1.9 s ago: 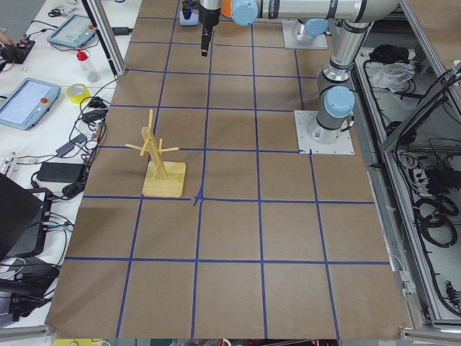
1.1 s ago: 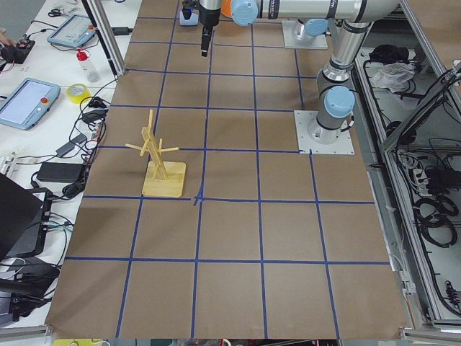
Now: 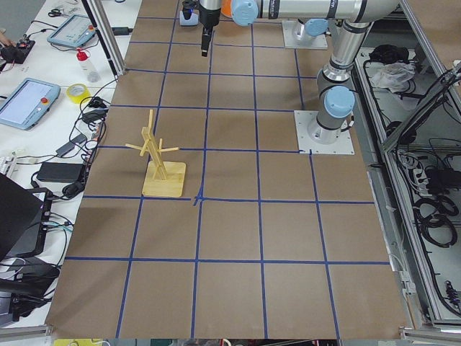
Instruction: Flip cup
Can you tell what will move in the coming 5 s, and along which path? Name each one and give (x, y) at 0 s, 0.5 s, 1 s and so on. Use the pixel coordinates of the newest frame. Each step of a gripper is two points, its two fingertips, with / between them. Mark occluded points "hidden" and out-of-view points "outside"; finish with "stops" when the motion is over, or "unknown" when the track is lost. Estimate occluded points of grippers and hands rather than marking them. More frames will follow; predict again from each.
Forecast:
light blue cup: (189, 19) (189, 19) (189, 19) (189, 19) (189, 19) (188, 19) (188, 18) (184, 21) (182, 34) (187, 58) (192, 75)
robot's right gripper: outside outside (202, 2)/outside (196, 12)/(198, 2) (195, 23)/(197, 13) (197, 26)/(197, 16) (193, 29)/(194, 19) (189, 26)/(188, 18) (186, 40)/(182, 31) (193, 62)/(183, 54) (200, 80)/(187, 75)

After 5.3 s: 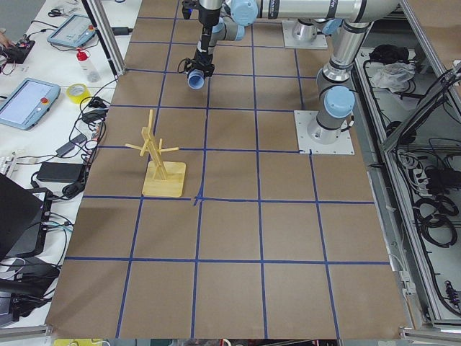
robot's left gripper: (204, 57)/(206, 43) (204, 57)/(206, 43) (204, 56)/(206, 43) (204, 56)/(206, 43) (204, 56)/(206, 43) (204, 57)/(206, 44) (198, 66)/(200, 51) (194, 77)/(196, 62) (193, 82)/(194, 65) (195, 87)/(196, 70) (196, 82)/(196, 72)
robot's right gripper: (203, 83)/(190, 80) (205, 86)/(192, 83) (207, 86)/(191, 83) (206, 78)/(189, 74) (198, 54)/(183, 46) (194, 28)/(186, 16) (199, 7)/outside (203, 1)/outside (212, 1)/outside (218, 0)/outside (218, 1)/outside

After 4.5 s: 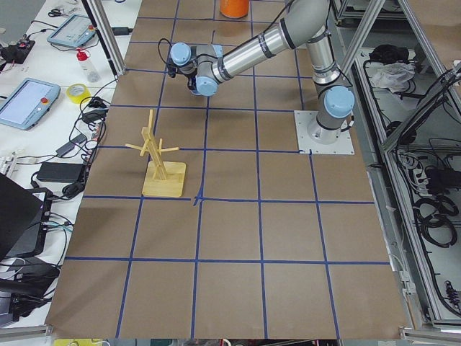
light blue cup: (197, 83) (196, 81) (190, 81) (174, 84) (170, 95) (171, 110) (172, 117) stops
robot's left gripper: (195, 87)/(196, 71) (196, 82)/(196, 72) (191, 69)/(191, 68) (175, 72)/(175, 71) (166, 91)/(166, 90) (171, 106)/(171, 105) (172, 110)/(173, 106) (177, 93)/(181, 80) (198, 55)/(202, 41) (215, 51)/(217, 37) (209, 52)/(211, 38)
robot's right gripper: (218, 0)/outside (218, 1)/outside (218, 1)/outside outside outside (225, 1)/outside (225, 1)/outside (225, 2)/outside (225, 2)/outside (225, 2)/outside outside

